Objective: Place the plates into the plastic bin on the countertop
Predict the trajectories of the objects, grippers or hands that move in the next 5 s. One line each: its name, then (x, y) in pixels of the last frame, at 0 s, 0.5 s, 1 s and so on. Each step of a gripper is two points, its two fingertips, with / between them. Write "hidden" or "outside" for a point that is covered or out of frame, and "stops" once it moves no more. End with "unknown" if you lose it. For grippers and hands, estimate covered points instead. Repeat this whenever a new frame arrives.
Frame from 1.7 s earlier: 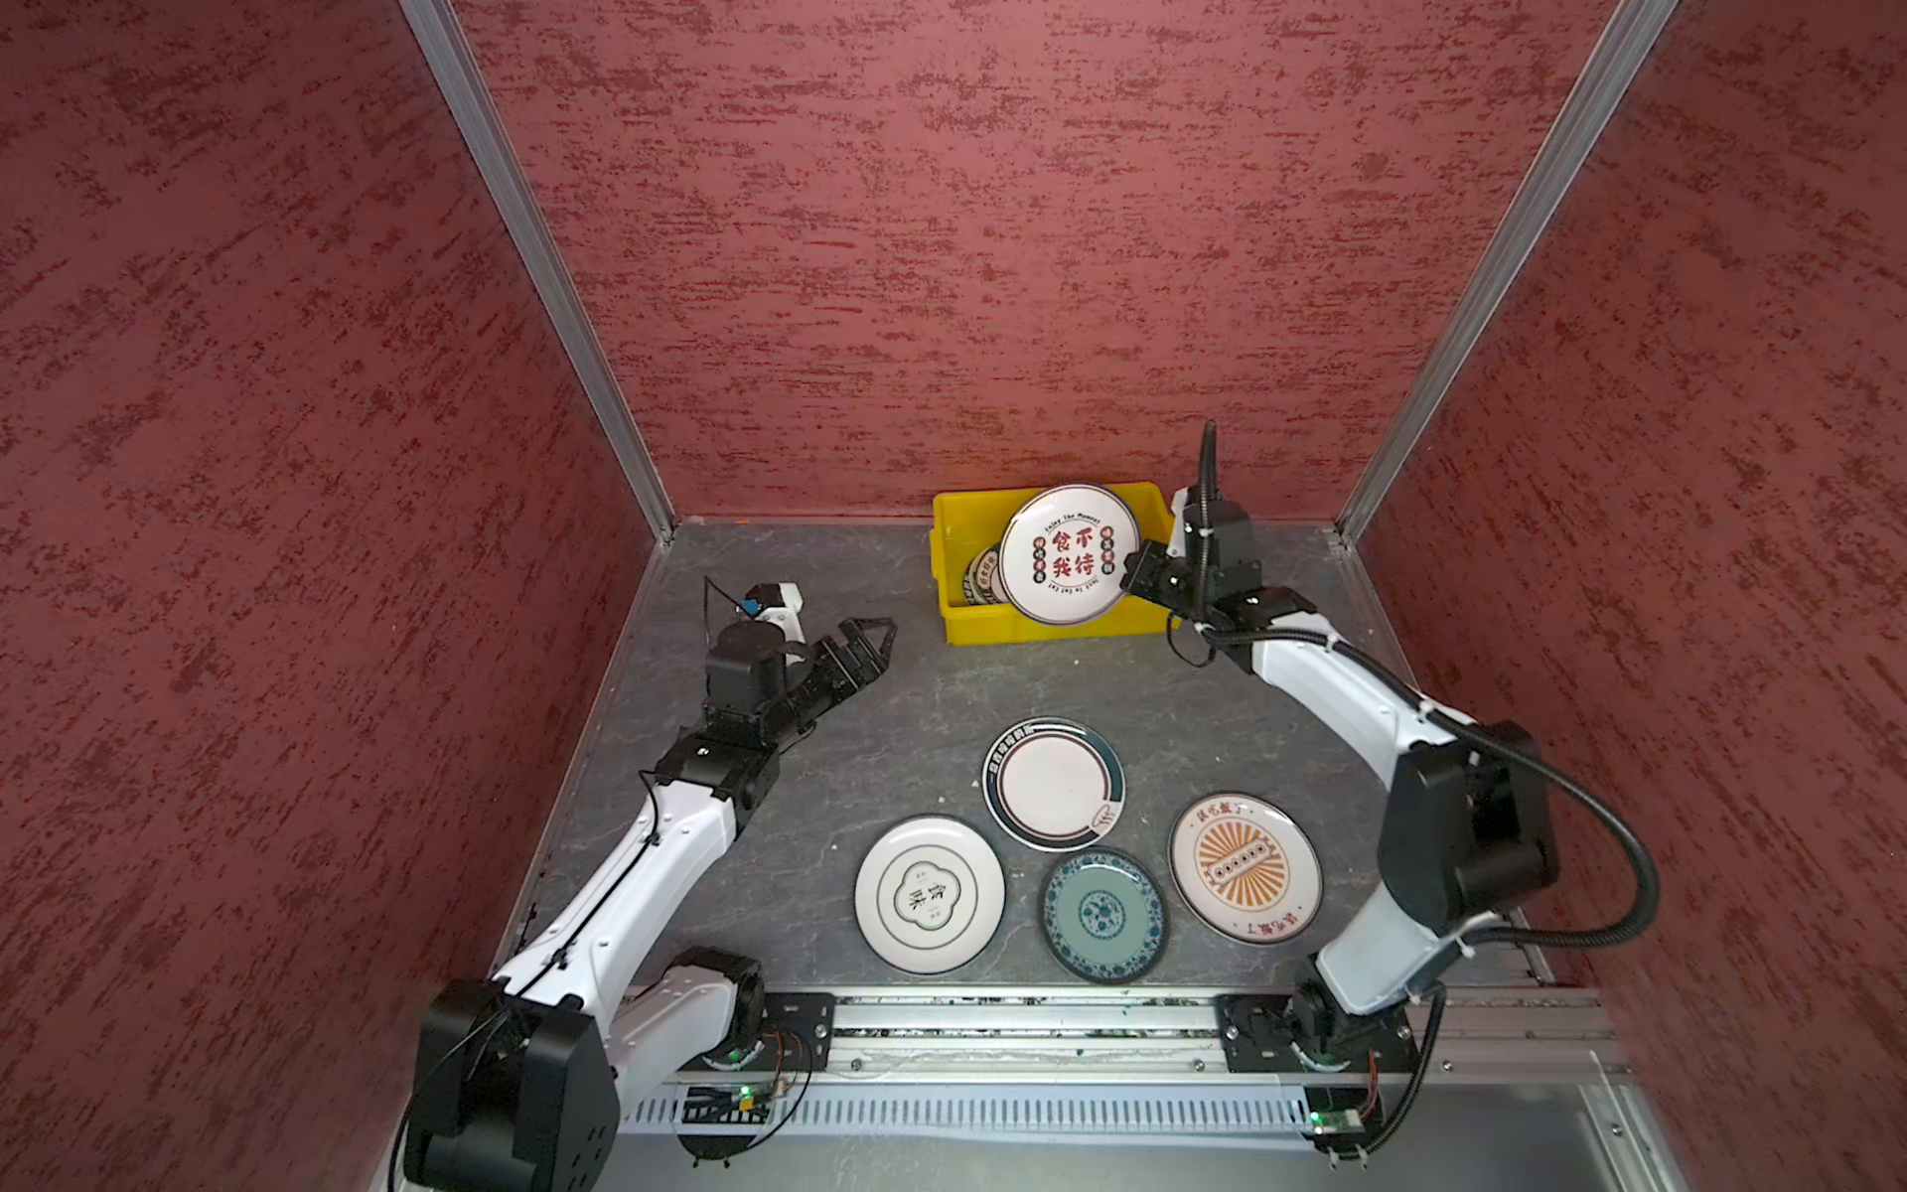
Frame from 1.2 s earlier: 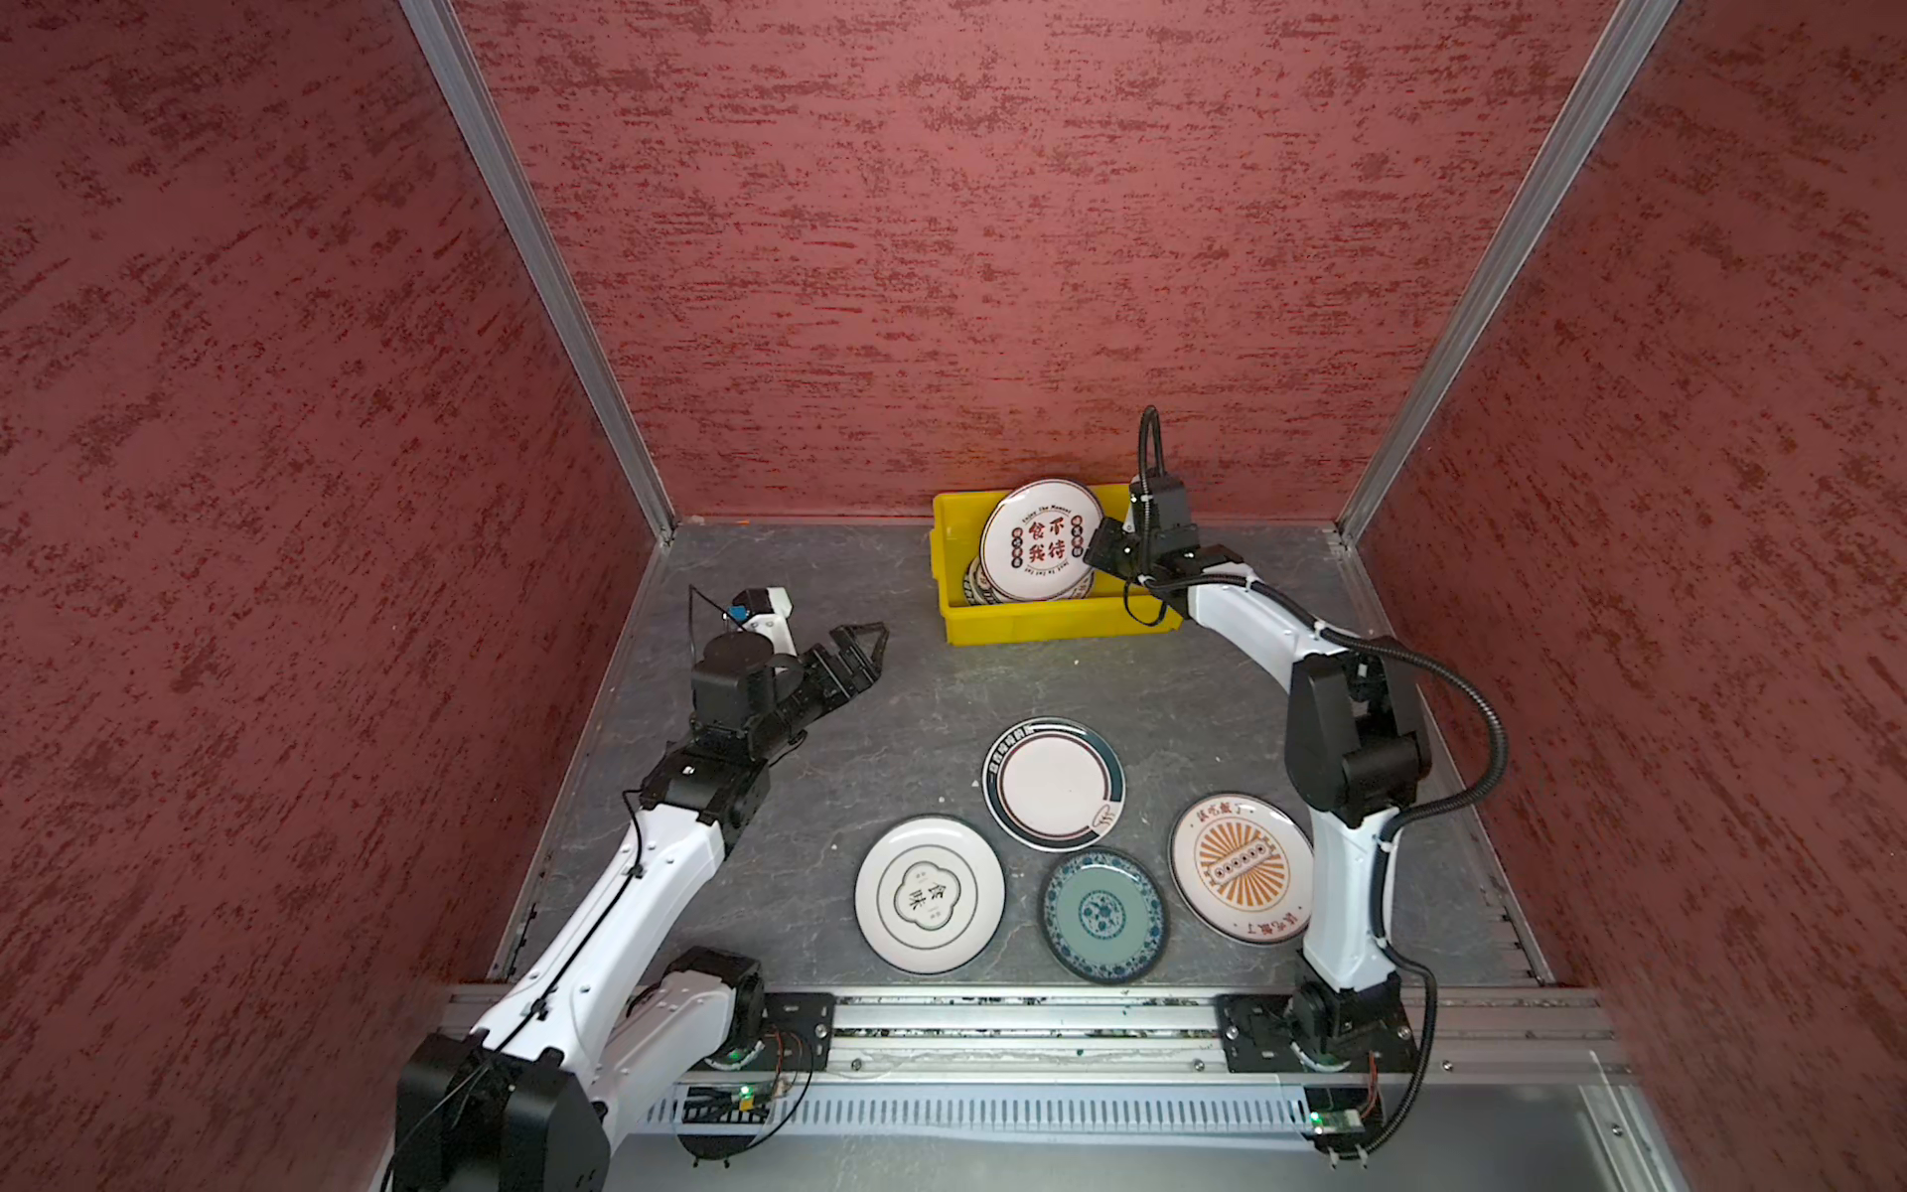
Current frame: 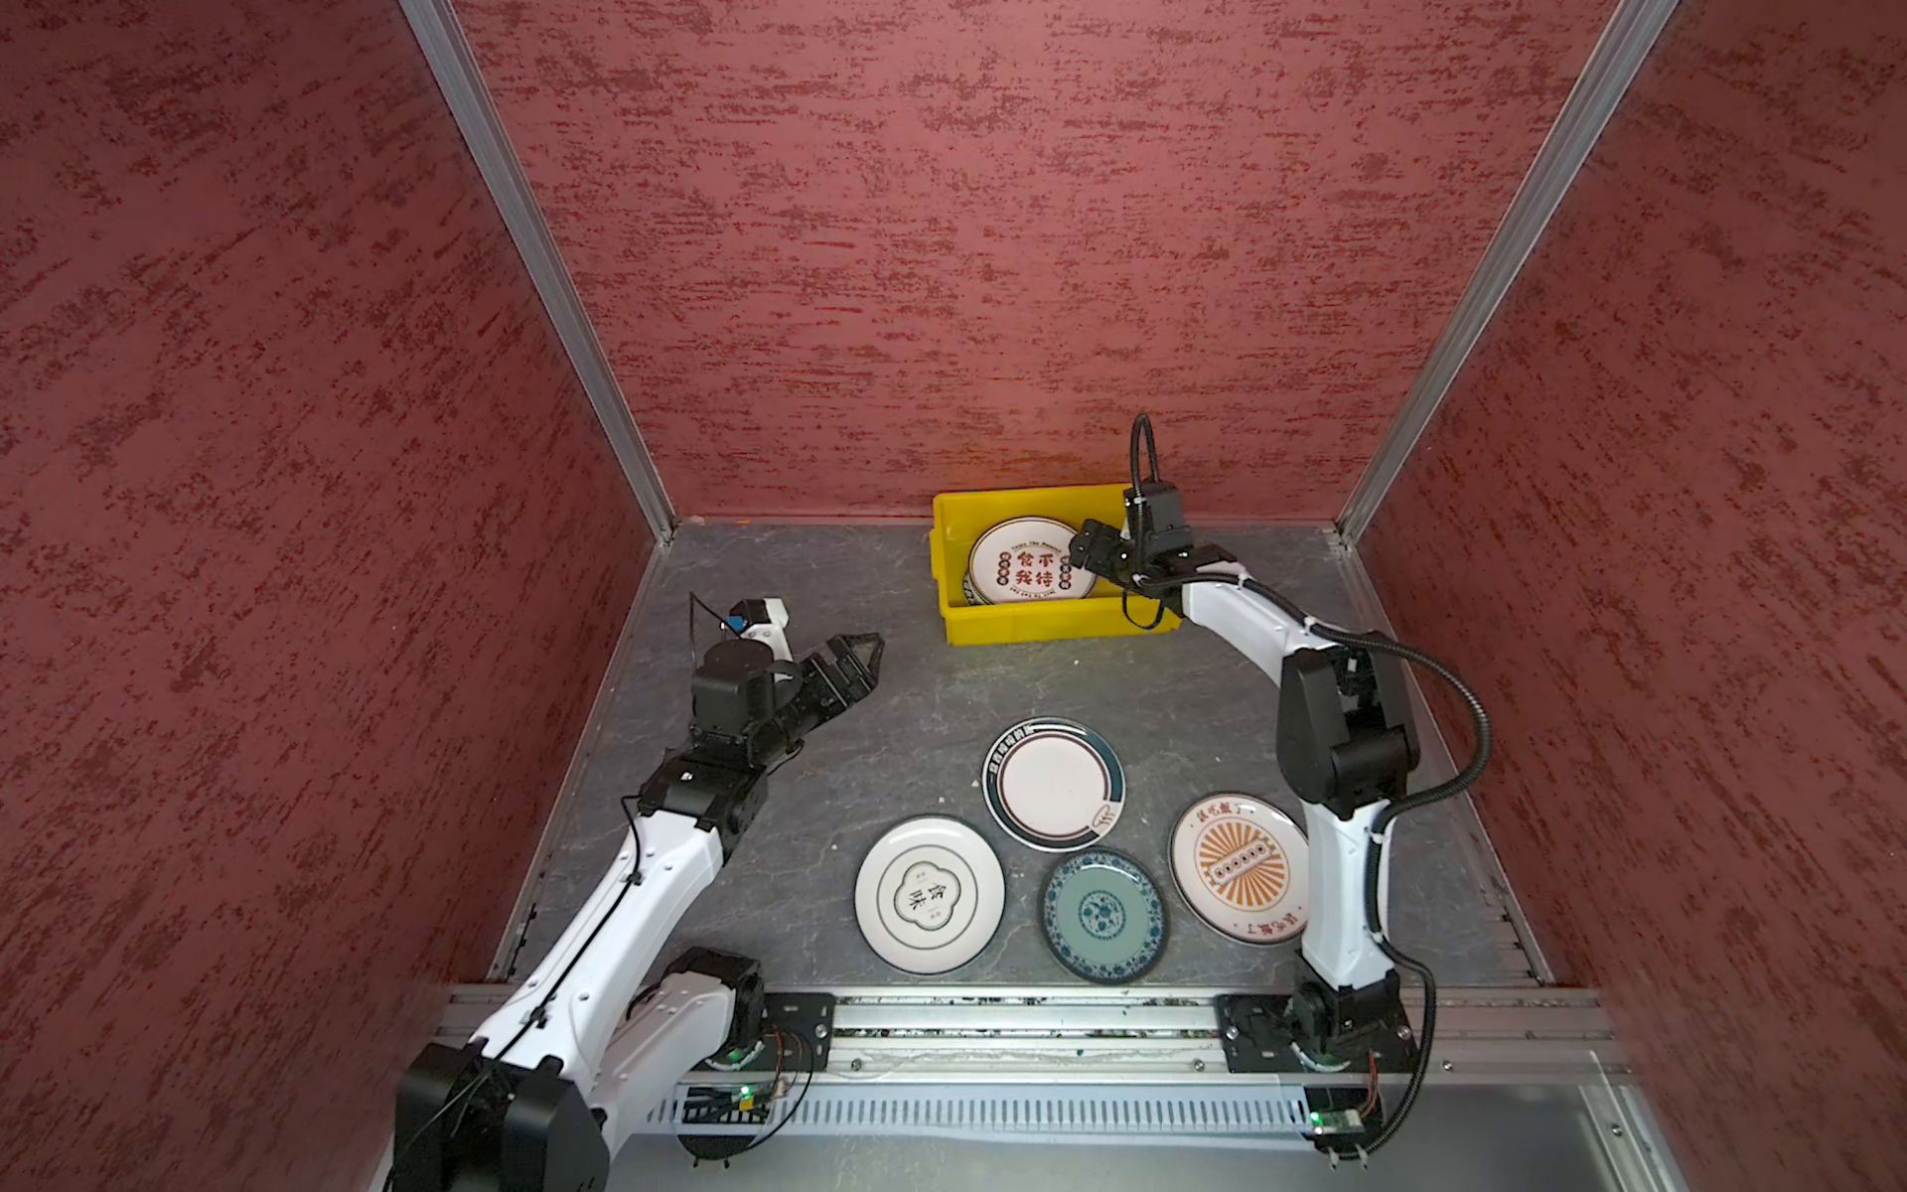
robot's left gripper: (829, 672)/(879, 640) (828, 684)/(878, 649) (838, 702)/(887, 664) (852, 692)/(897, 653) (836, 718)/(886, 678) (822, 820)/(876, 774) (844, 860)/(885, 822) (850, 868)/(888, 835) (854, 882)/(883, 859) (869, 870)/(889, 854) (873, 866)/(888, 854)
robot's right gripper: (1078, 541)/(1127, 562) (1117, 527)/(1174, 549) (1152, 632)/(1212, 654) (1167, 678)/(1230, 701) (1145, 675)/(1201, 700) (1135, 665)/(1186, 690) (1129, 666)/(1177, 690) (1115, 662)/(1155, 684) stops

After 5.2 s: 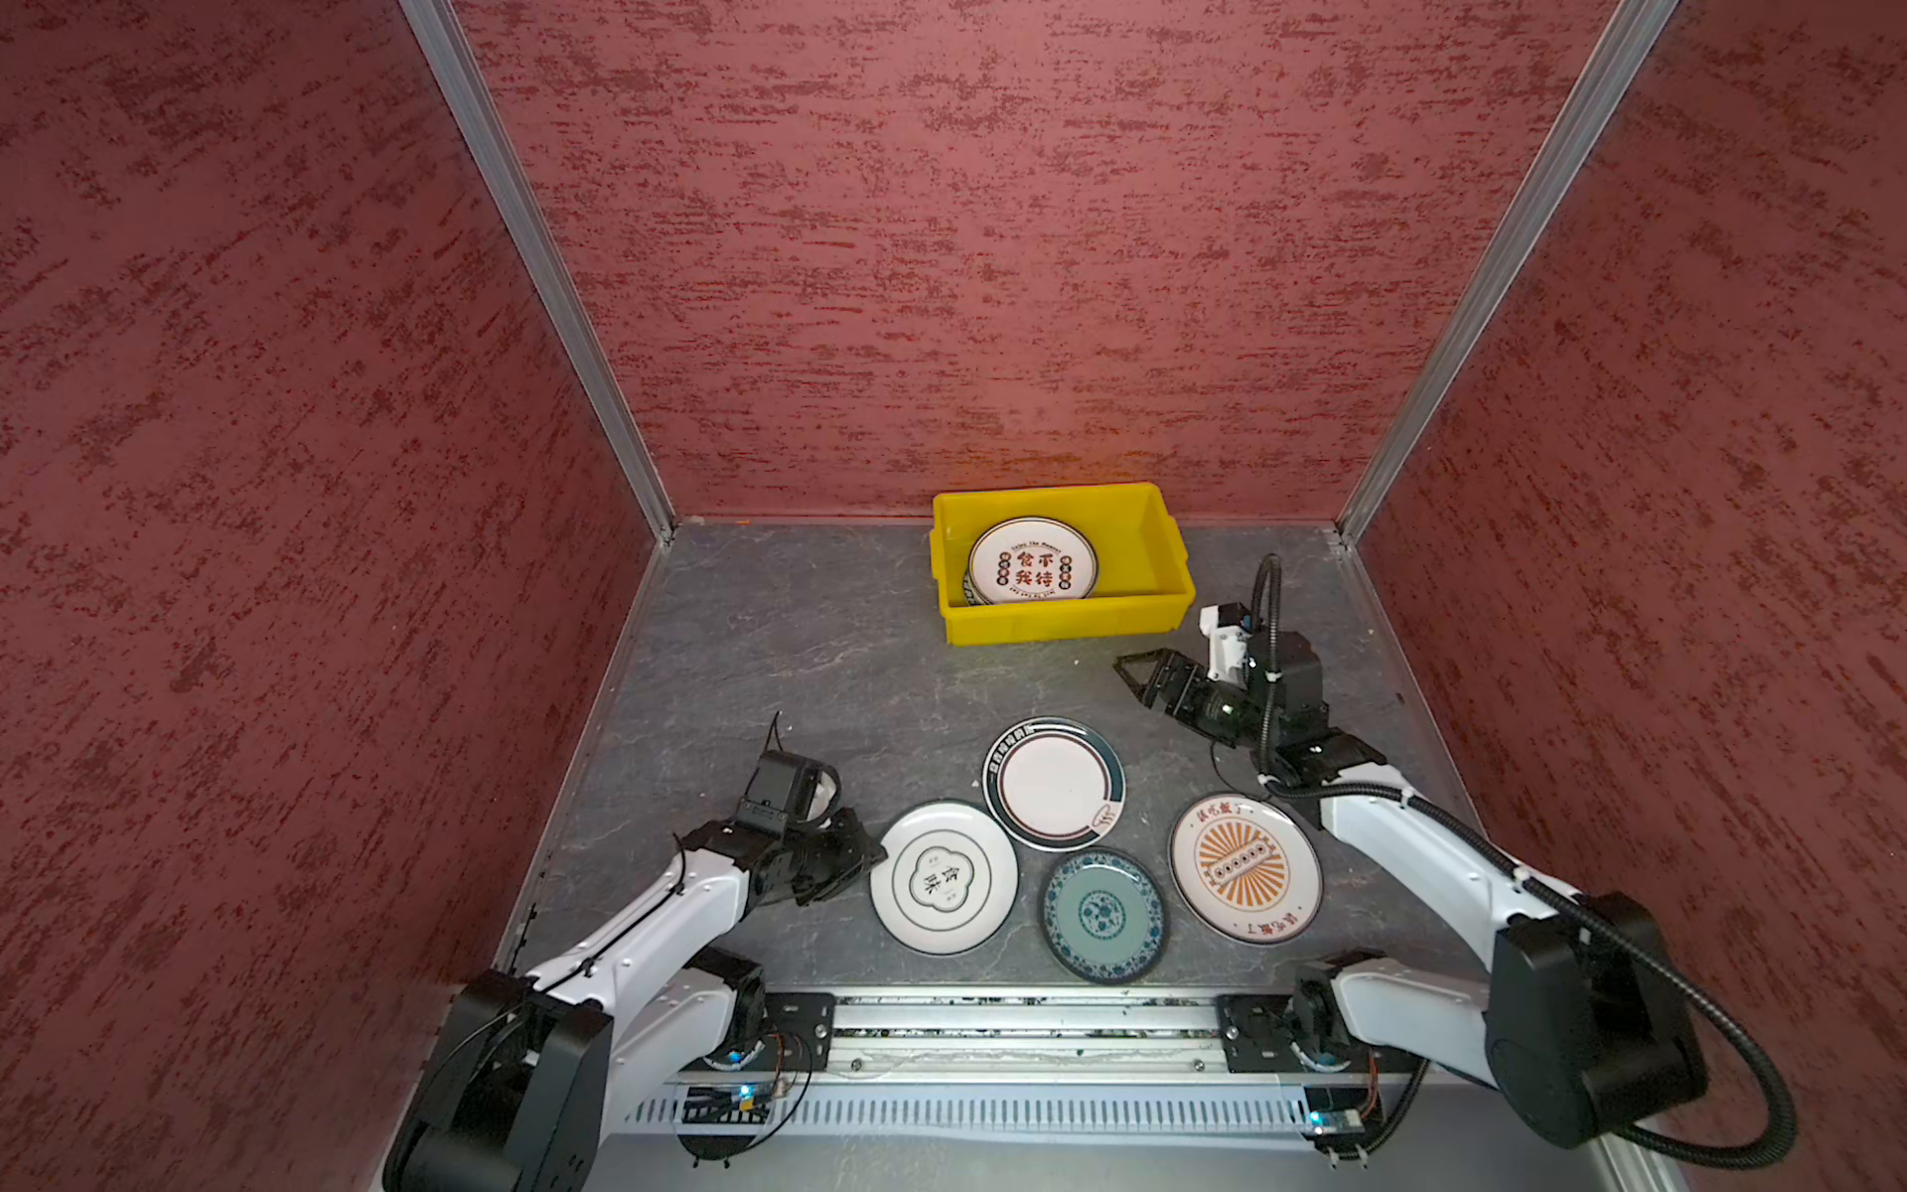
white plate with black line motif: (942, 876) (938, 851) (933, 821) (931, 761) (980, 691) (1025, 678) (1027, 677) (1035, 640) (1047, 581) (1039, 554) (1034, 555)
robot's left gripper: (873, 865)/(885, 856) (870, 859)/(876, 855) (867, 841)/(870, 838) (862, 758)/(863, 756) (916, 693)/(918, 691) (964, 681)/(965, 679) (963, 681)/(965, 680) (889, 672)/(931, 636) (840, 691)/(888, 656) stops
robot's right gripper: (1117, 663)/(1159, 686) (1117, 663)/(1159, 687) (1115, 662)/(1155, 688) (1110, 669)/(1145, 695) (1078, 685)/(1108, 708) (1080, 688)/(1092, 699) (1083, 682)/(1084, 683) (1080, 667)/(1081, 668) (1105, 580)/(1106, 581) (1094, 553)/(1095, 554) (1085, 557)/(1087, 558)

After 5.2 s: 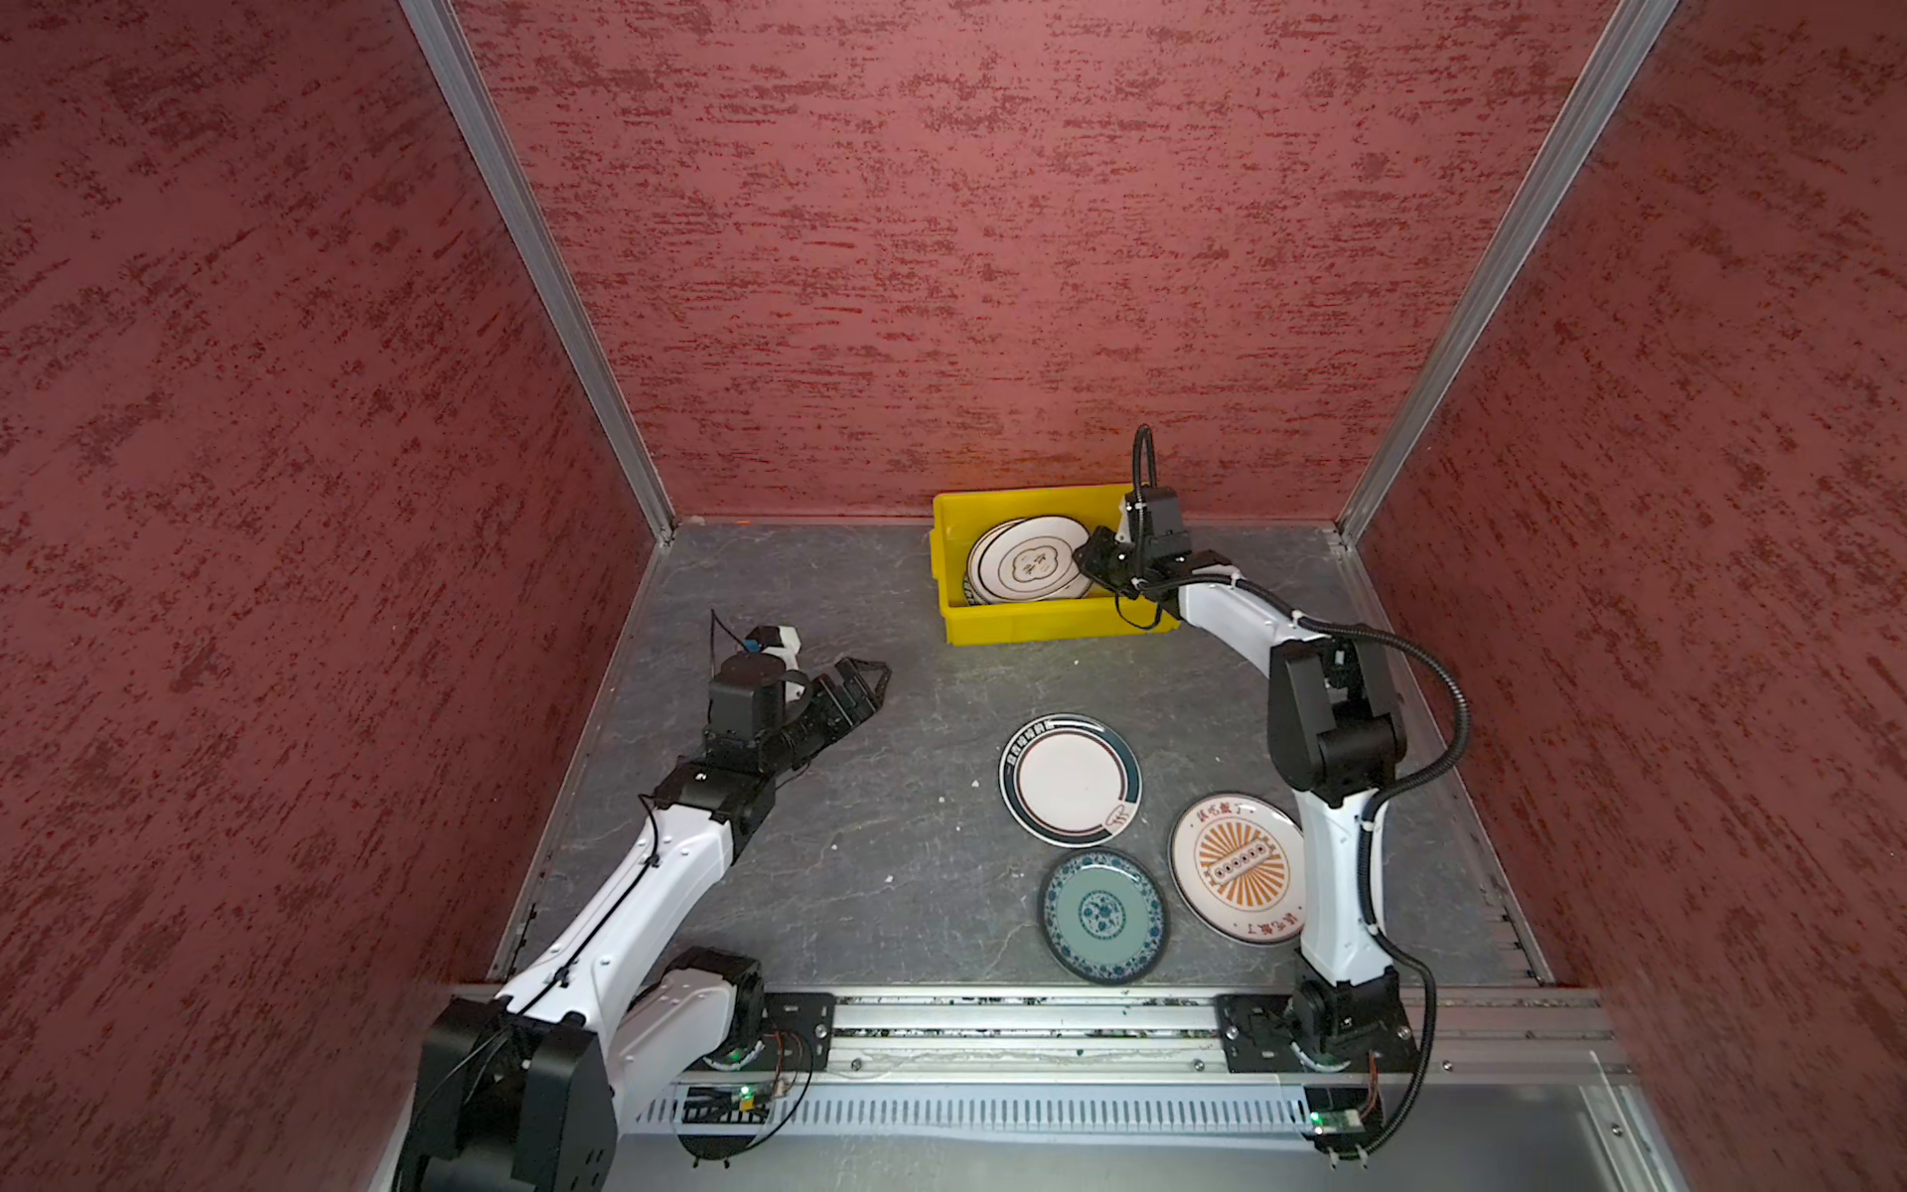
white plate with dark green rim: (1070, 781) (1070, 781) (1070, 781) (1070, 781) (1070, 781) (1070, 781) (1070, 781) (1071, 779) (1076, 769) (1076, 749) (1075, 726)
robot's left gripper: (840, 705)/(887, 670) (844, 707)/(890, 671) (854, 710)/(899, 673) (907, 736)/(956, 704) (953, 744)/(995, 720) (982, 751)/(1008, 734) (997, 747)/(1014, 735) (1010, 750)/(1021, 743) (1016, 751)/(1020, 749) (1014, 738)/(1016, 736) (1010, 697)/(1012, 696)
robot's right gripper: (1080, 551)/(1091, 558) (1064, 532)/(1113, 557) (1113, 524)/(1165, 549) (1145, 615)/(1198, 639) (1137, 690)/(1184, 716) (1131, 698)/(1174, 723) stops

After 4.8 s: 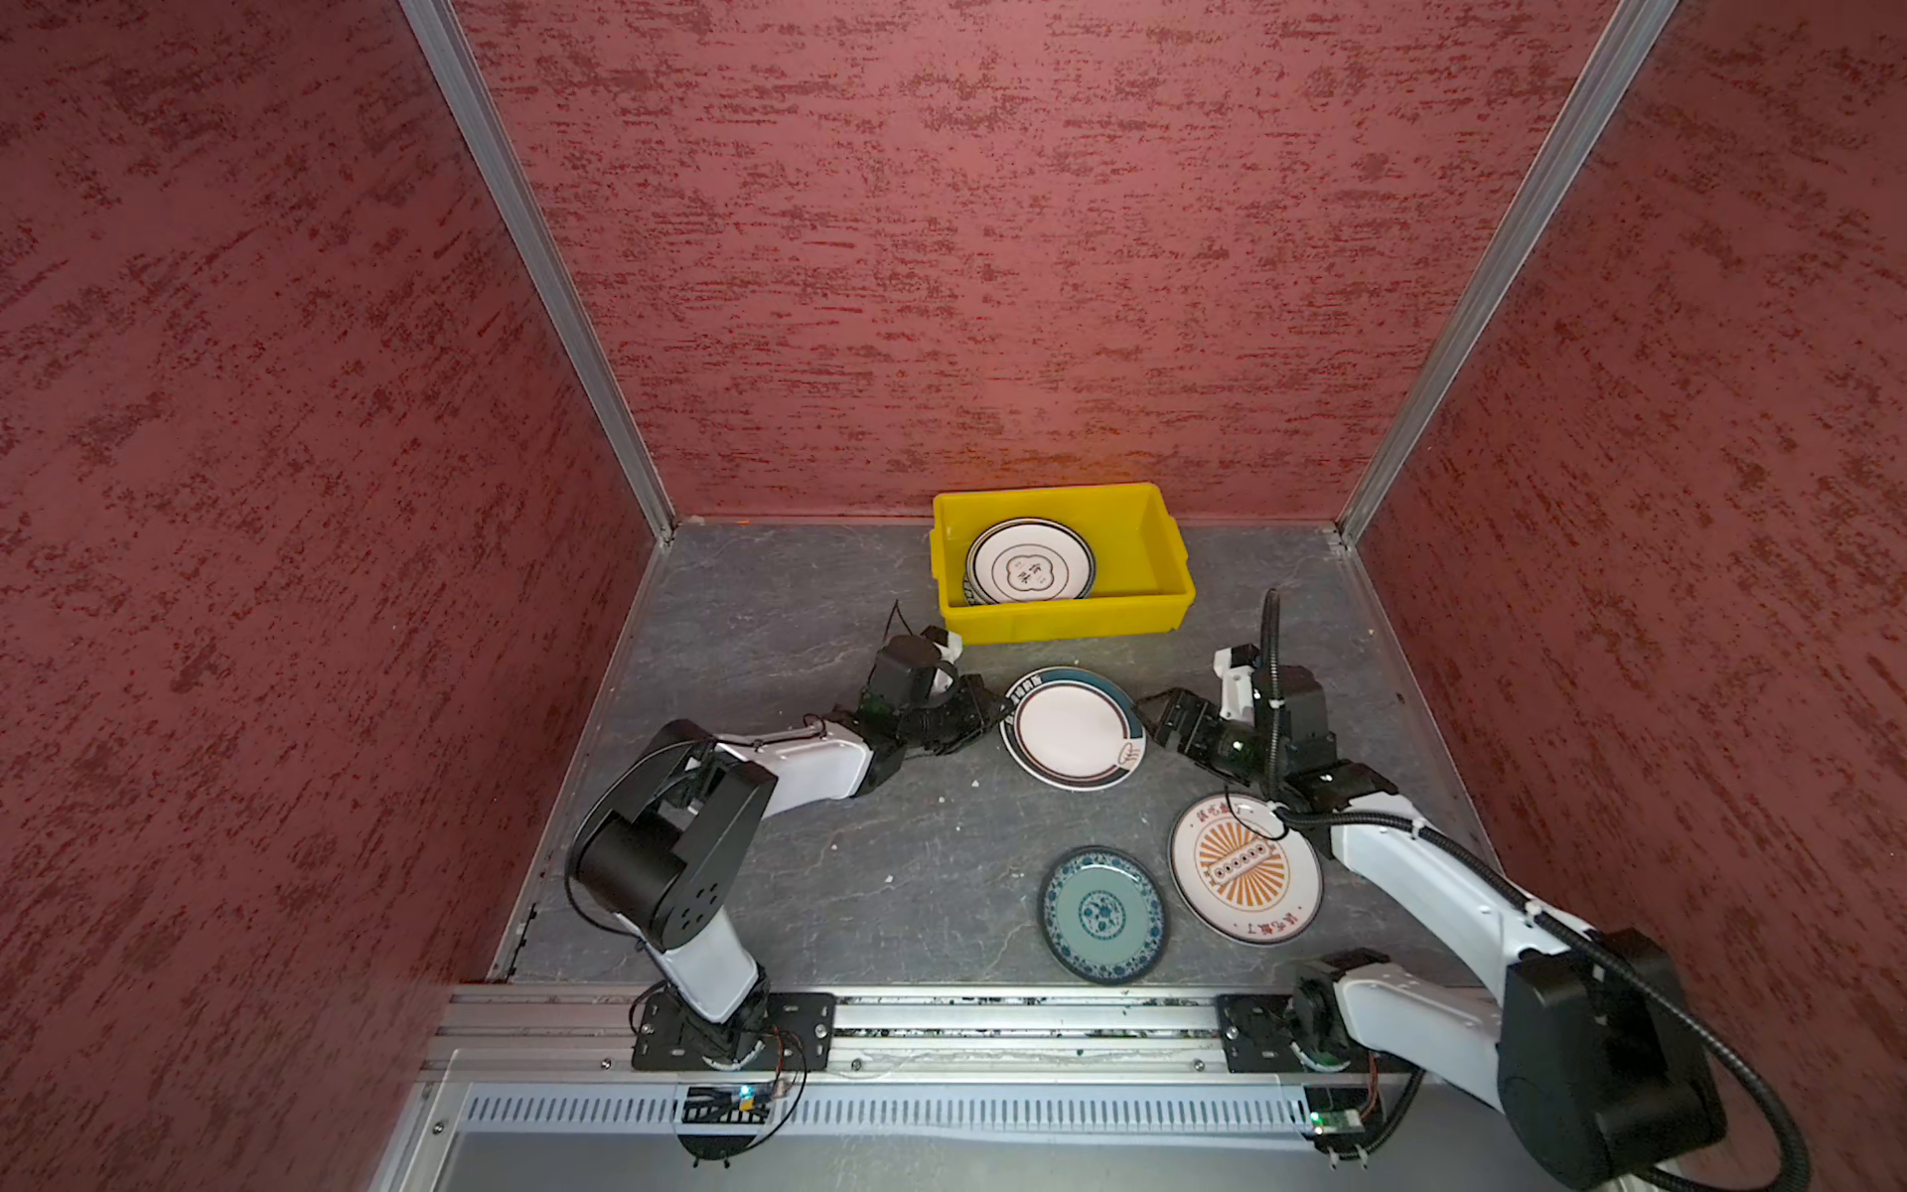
white plate with dark green rim: (1073, 727) (1079, 724) (1077, 713) (1074, 699) (1064, 625) (1049, 557) (1040, 562) stops
robot's left gripper: (1011, 708)/(1013, 707) (1016, 702)/(1017, 701) (1016, 691)/(1018, 690) (990, 689)/(1026, 667) (923, 675)/(969, 650) (912, 687)/(962, 663) (905, 693)/(956, 668) (905, 700)/(957, 674) (917, 704)/(968, 679) (938, 694)/(987, 672) (934, 705)/(978, 680)
robot's right gripper: (1134, 706)/(1181, 733) (1132, 705)/(1152, 719) (1134, 705)/(1139, 710) (1135, 706)/(1136, 707) (1121, 607)/(1122, 609) (1104, 548)/(1106, 549) (1092, 547)/(1094, 548) (1069, 535)/(1107, 556) (1130, 567)/(1186, 585) (1229, 719)/(1296, 756) (1278, 784)/(1343, 841)

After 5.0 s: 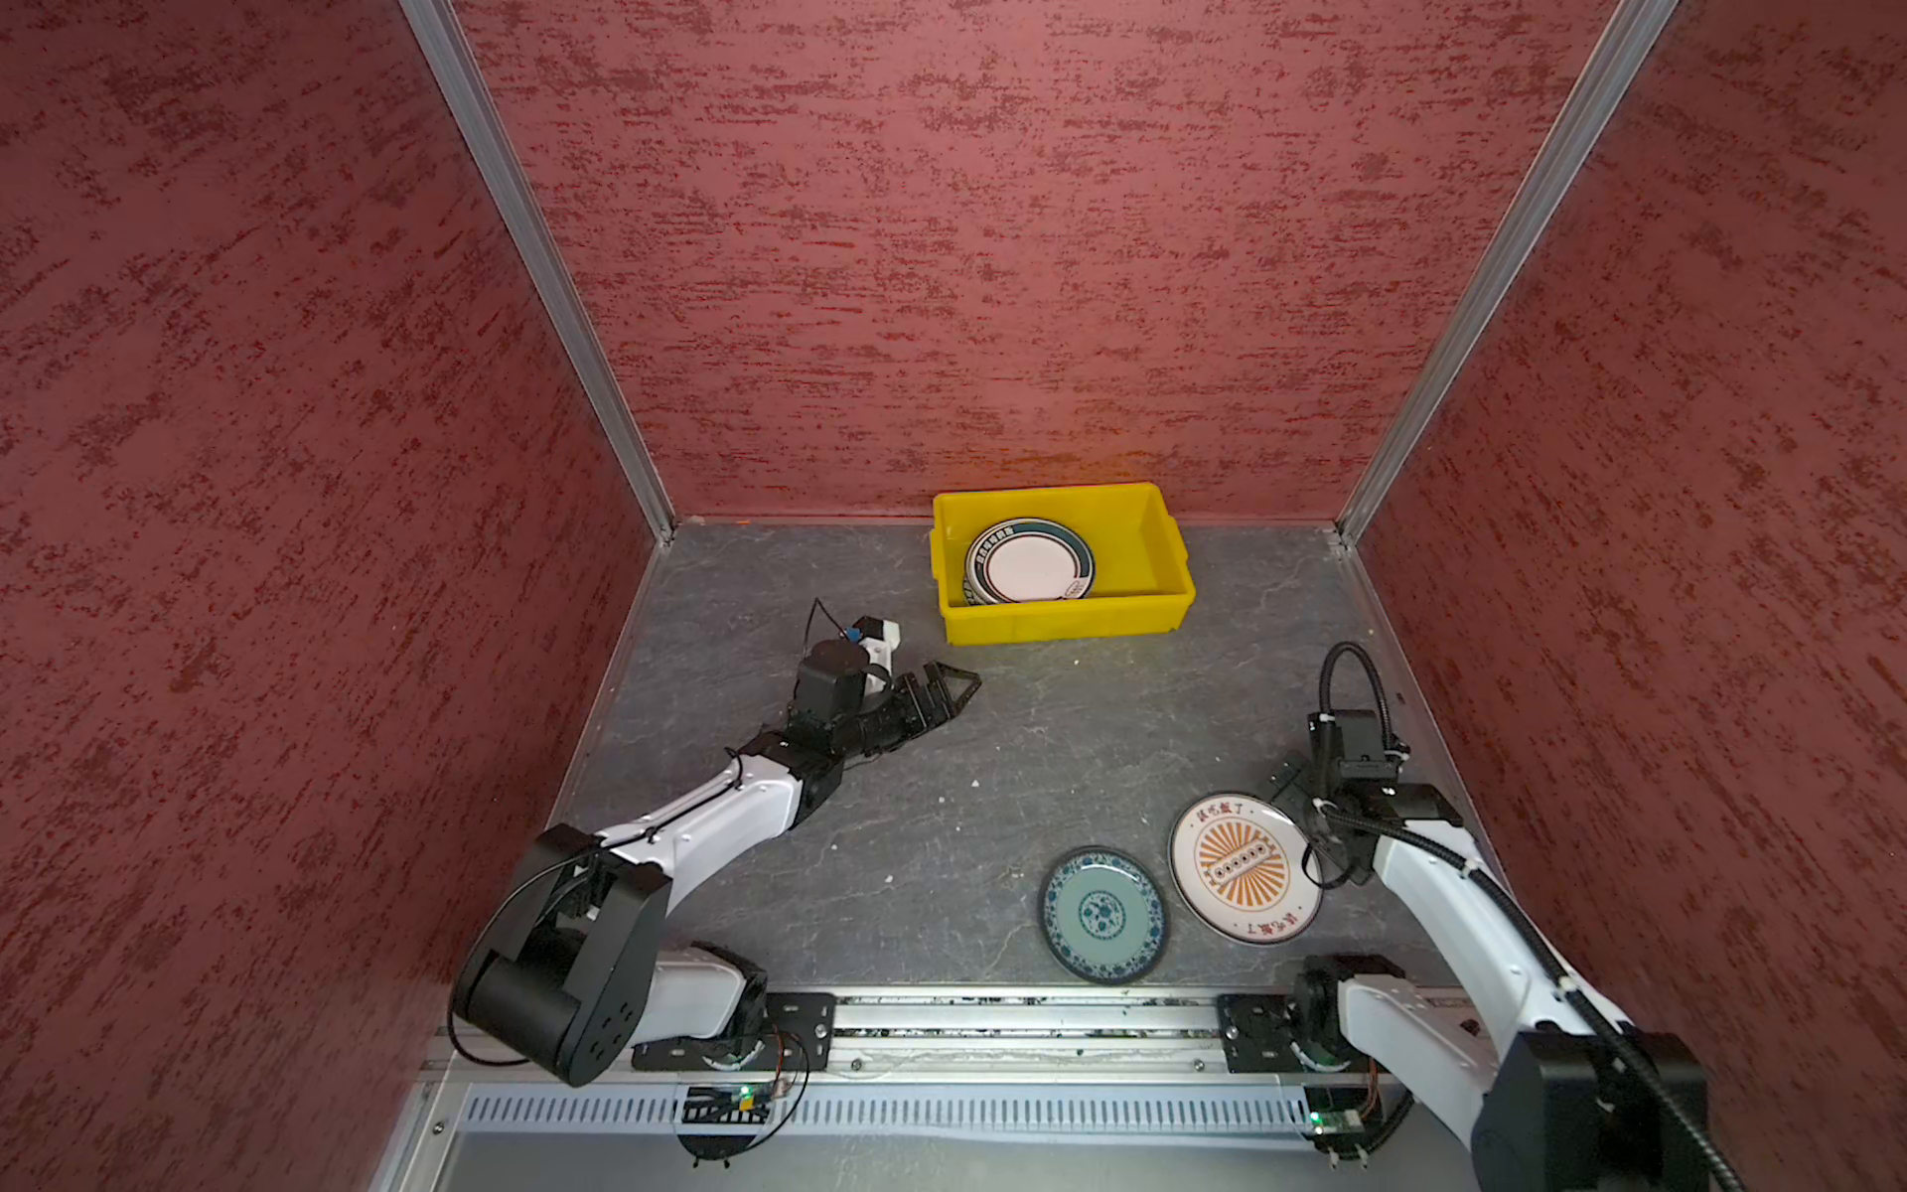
orange sunburst plate: (1245, 867) (1222, 862) (1201, 856) (1198, 855) (1182, 847) (1156, 831) (1135, 800) (1134, 761) (1134, 685) (1116, 566) (1060, 528)
teal patterned plate: (1102, 915) (1097, 917) (1084, 926) (1082, 927) (1072, 927) stops
robot's right gripper: (1279, 788)/(1343, 845) (1245, 799)/(1299, 858) (1224, 781)/(1271, 841) (1229, 809)/(1277, 871) (1210, 822)/(1248, 877) (1196, 843)/(1216, 871) (1188, 839)/(1190, 842) (1185, 820)/(1187, 822) (1185, 727)/(1186, 729) (1169, 589)/(1170, 591) (1111, 541)/(1112, 542)

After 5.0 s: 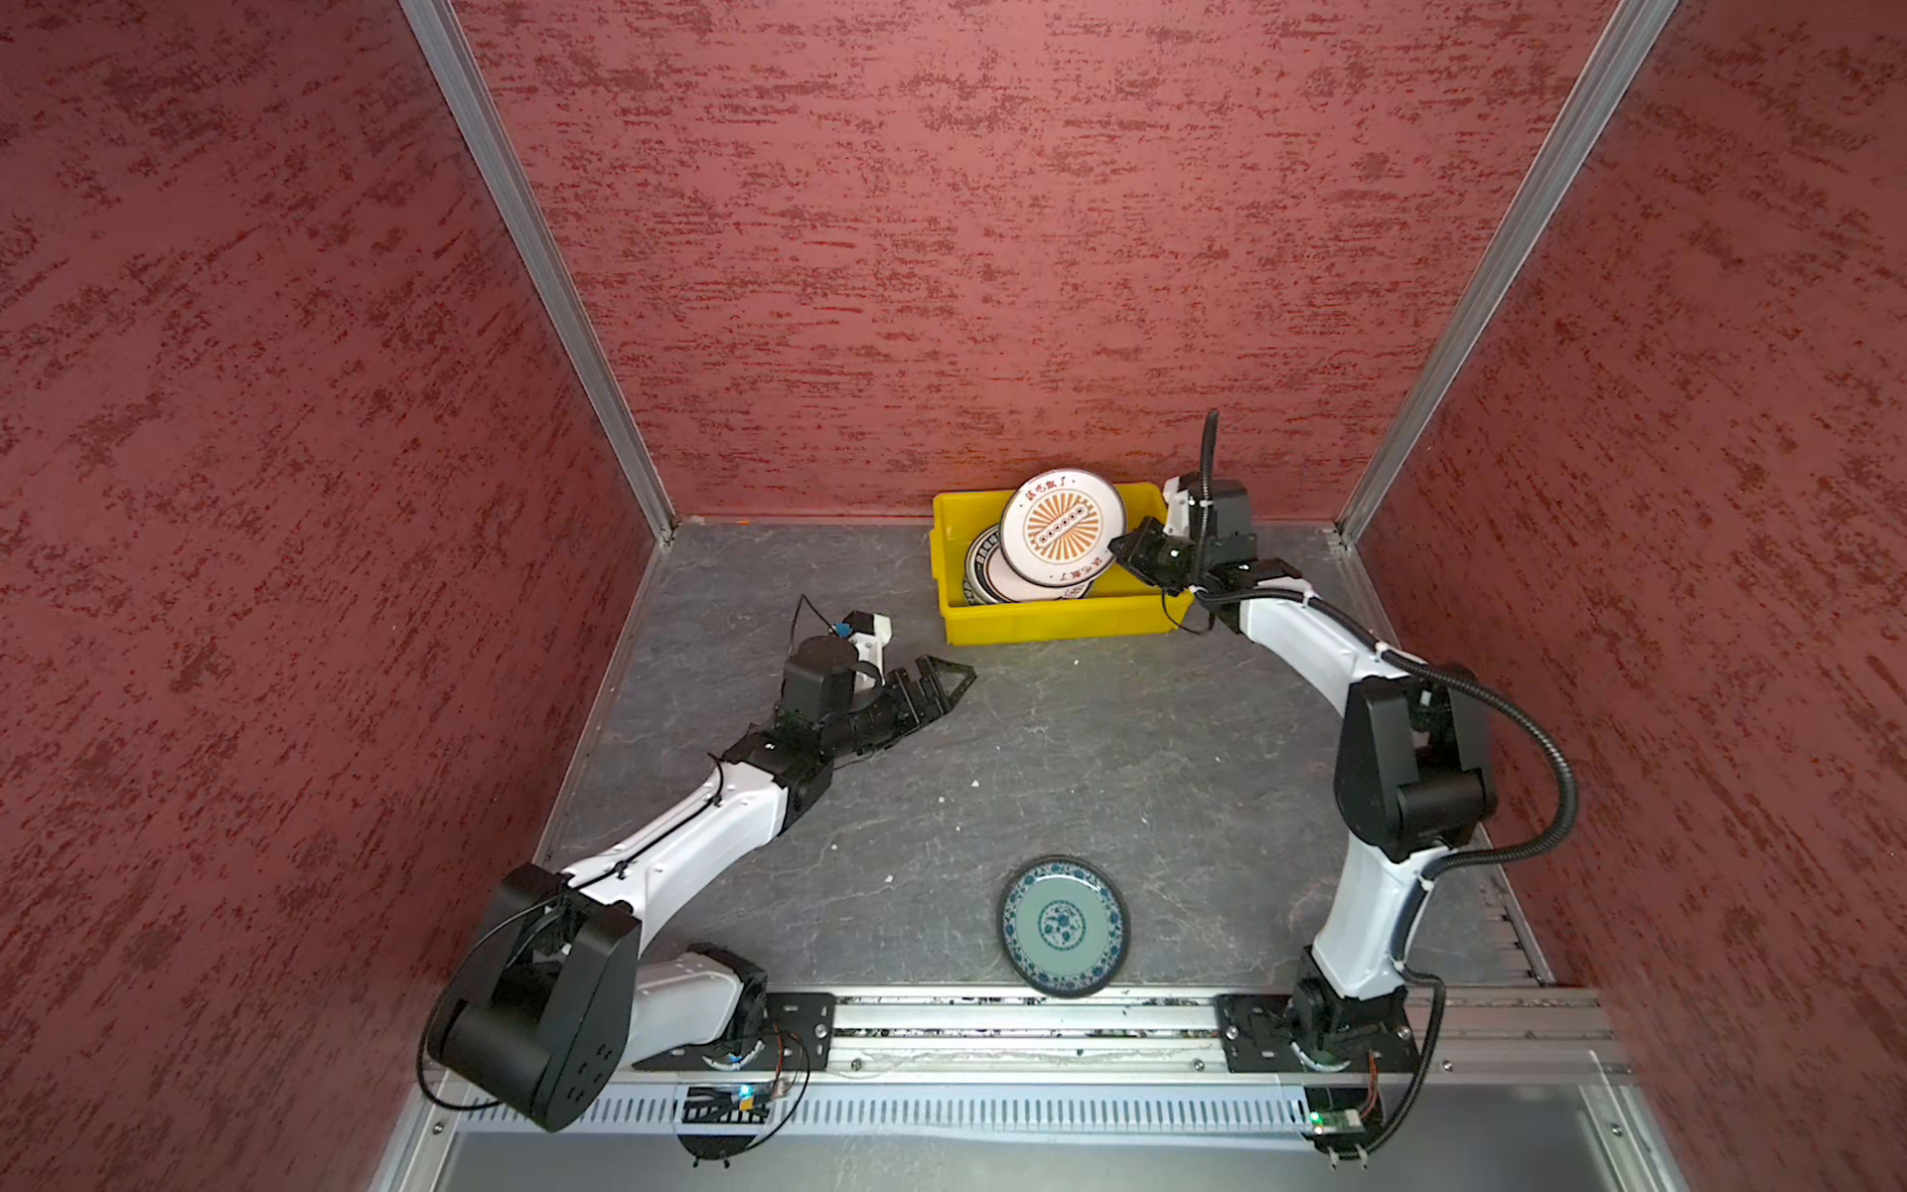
orange sunburst plate: (1061, 527) (1048, 534) (1034, 541) (1022, 558) stops
robot's left gripper: (930, 701)/(973, 674) (922, 704)/(966, 676) (912, 709)/(959, 682) (909, 710)/(956, 683) (903, 738)/(953, 713) (922, 758)/(971, 732) (941, 730)/(989, 705) stops
robot's right gripper: (1114, 543)/(1116, 544) (1094, 537)/(1095, 538) (1075, 540)/(1085, 545) (1068, 529)/(1110, 541) (1117, 616)/(1164, 628) (1127, 788)/(1163, 809) (1106, 858)/(1135, 872) (1097, 894)/(1119, 901) stops

